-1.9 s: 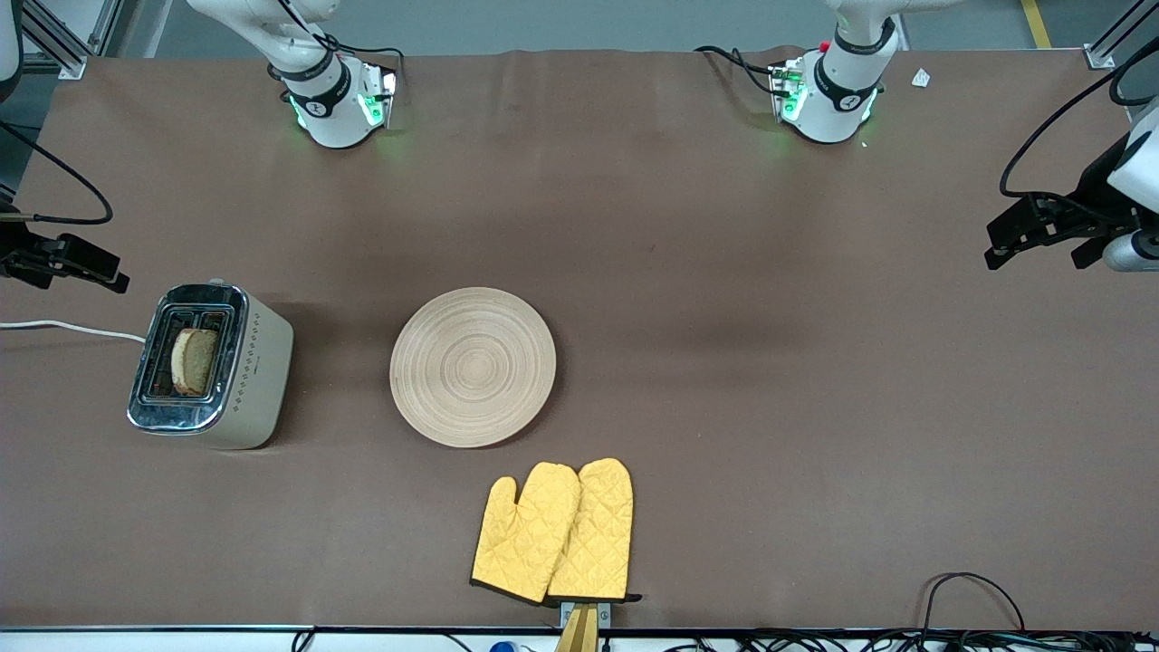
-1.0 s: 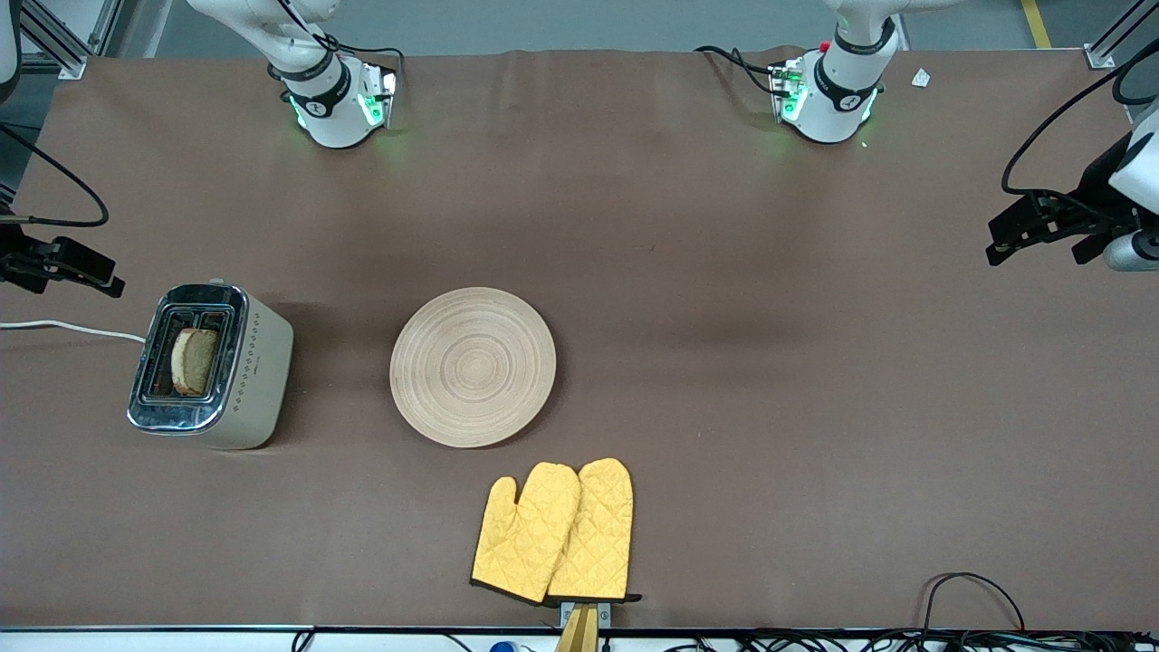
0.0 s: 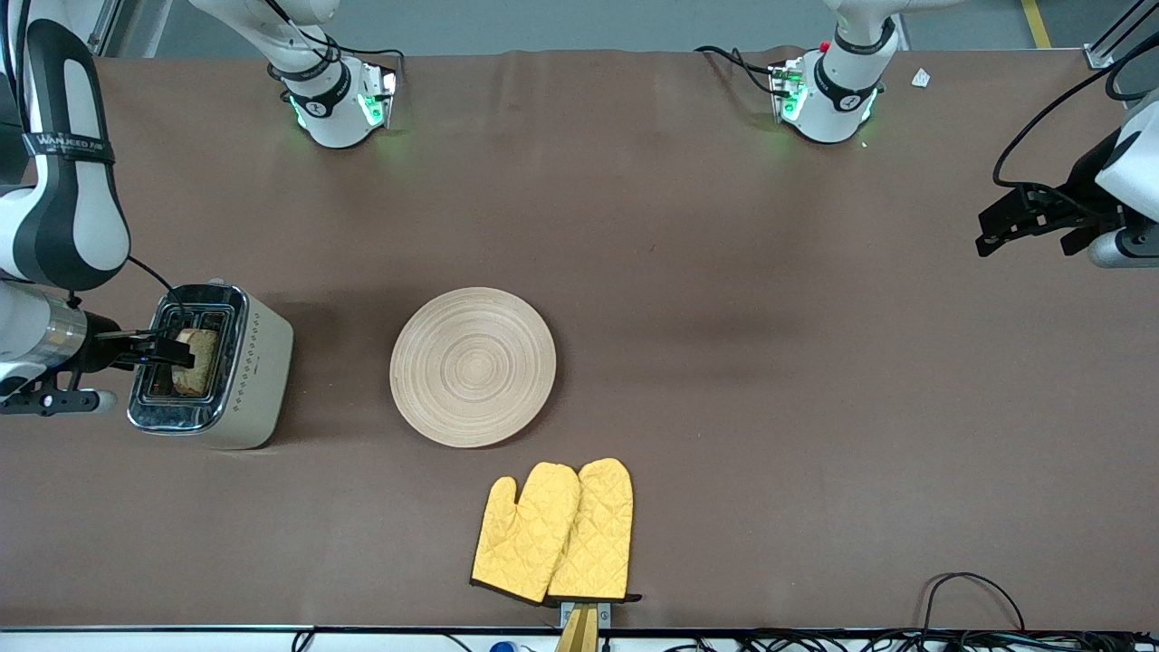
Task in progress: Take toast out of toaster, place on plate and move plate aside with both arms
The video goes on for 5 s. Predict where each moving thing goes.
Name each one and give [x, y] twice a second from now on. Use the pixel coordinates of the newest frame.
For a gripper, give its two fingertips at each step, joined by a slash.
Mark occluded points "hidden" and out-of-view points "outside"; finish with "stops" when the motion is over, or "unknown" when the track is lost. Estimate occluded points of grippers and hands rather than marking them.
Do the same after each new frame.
slice of toast: [194, 362] [194, 362] [198, 358] [220, 342] [309, 350] [397, 358] [471, 362] [454, 362] stops
robot's left gripper: [983, 250]/[1061, 249] [985, 253]/[1062, 251] [984, 252]/[1062, 251] [983, 252]/[1061, 251] [983, 252]/[1061, 251] [983, 253]/[1061, 251] [981, 254]/[1058, 253] [978, 254]/[1056, 253] [829, 268]/[886, 280] [649, 348]/[689, 350] [569, 362]/[604, 360]
robot's right gripper: [133, 364]/[188, 362] [175, 352]/[211, 350] [180, 349]/[187, 348] [229, 317]/[237, 316] [410, 337]/[415, 337] [478, 327]/[483, 326] [456, 347]/[459, 346] [419, 343]/[443, 337] [351, 333]/[386, 321] [229, 295]/[281, 284] [92, 279]/[159, 273]

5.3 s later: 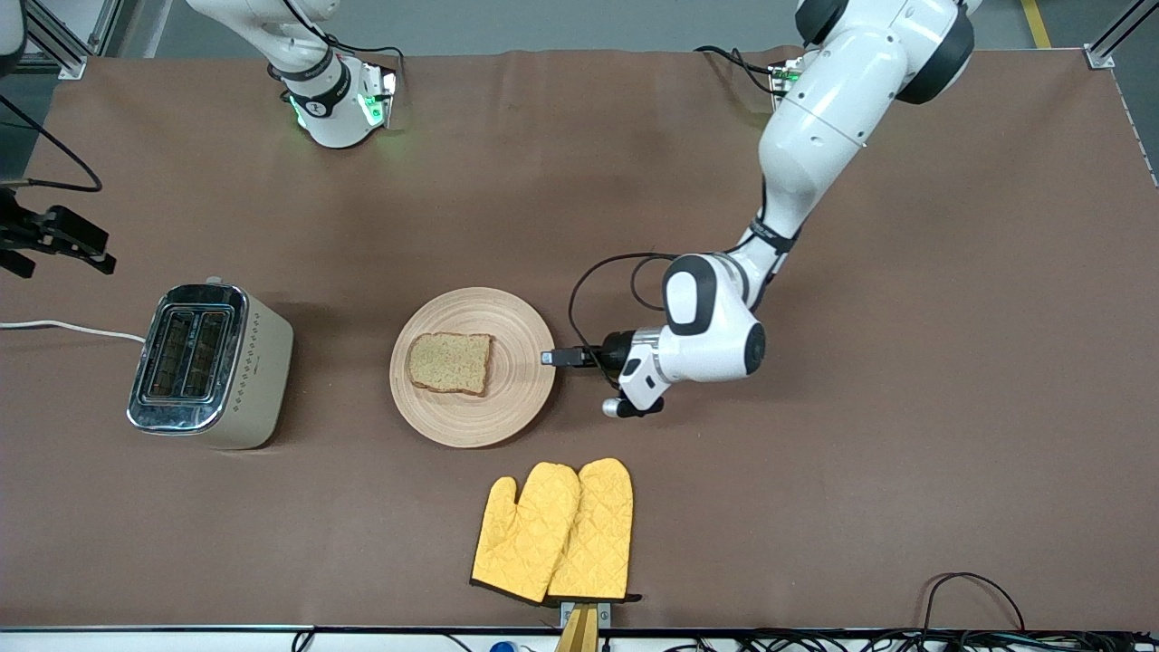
slice of toast: [449, 362] [448, 363] [447, 364] [473, 370] [573, 359] [649, 361] [725, 364] [795, 366] stops
round wooden plate: [473, 366] [471, 366] [468, 368] [494, 377] [595, 368] [672, 369] [749, 370] [820, 371] stops
robot's left gripper: [542, 359]/[575, 358] [517, 355]/[550, 357] [518, 357]/[527, 358] [545, 377]/[548, 378] [670, 380]/[672, 381] [837, 380]/[837, 382] [885, 378]/[885, 380] [886, 381]/[887, 385] [962, 383]/[981, 404] [955, 353]/[1003, 378] [907, 270]/[976, 287]
robot's right gripper: [37, 272]/[111, 268] [14, 251]/[95, 248] [24, 253]/[104, 249] [23, 252]/[103, 250] outside/[73, 223] outside/[80, 222] outside/[84, 219] [6, 221]/[89, 217] stops

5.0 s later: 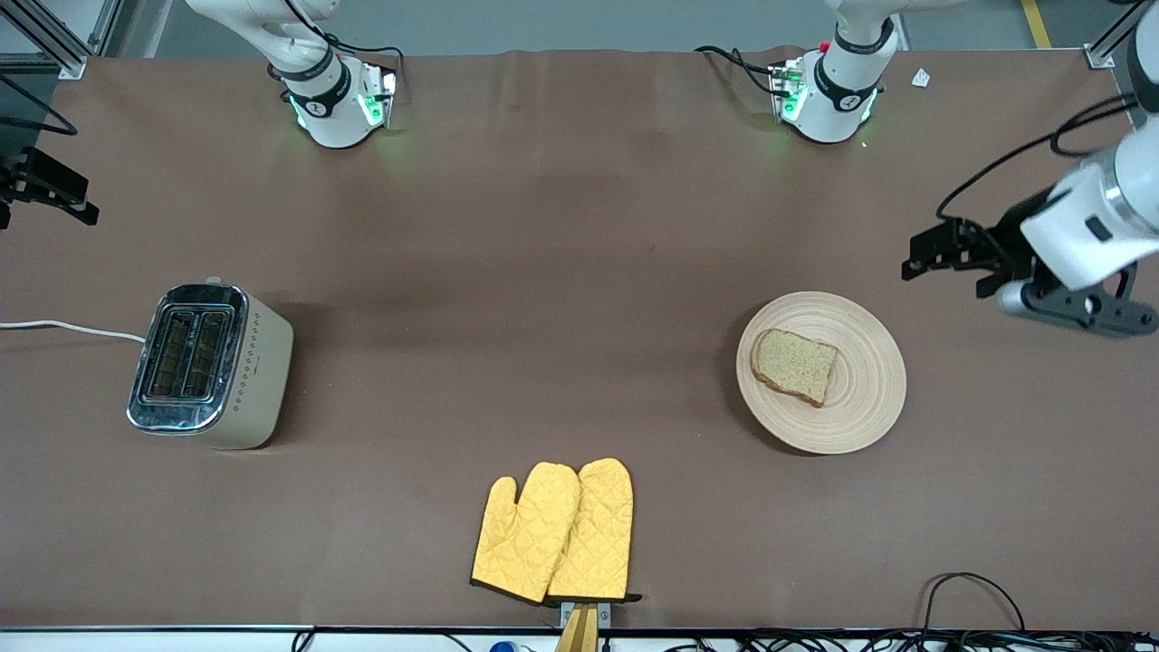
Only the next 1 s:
robot's left gripper: [906, 274]/[975, 291] [917, 234]/[992, 245] [953, 238]/[1035, 248]

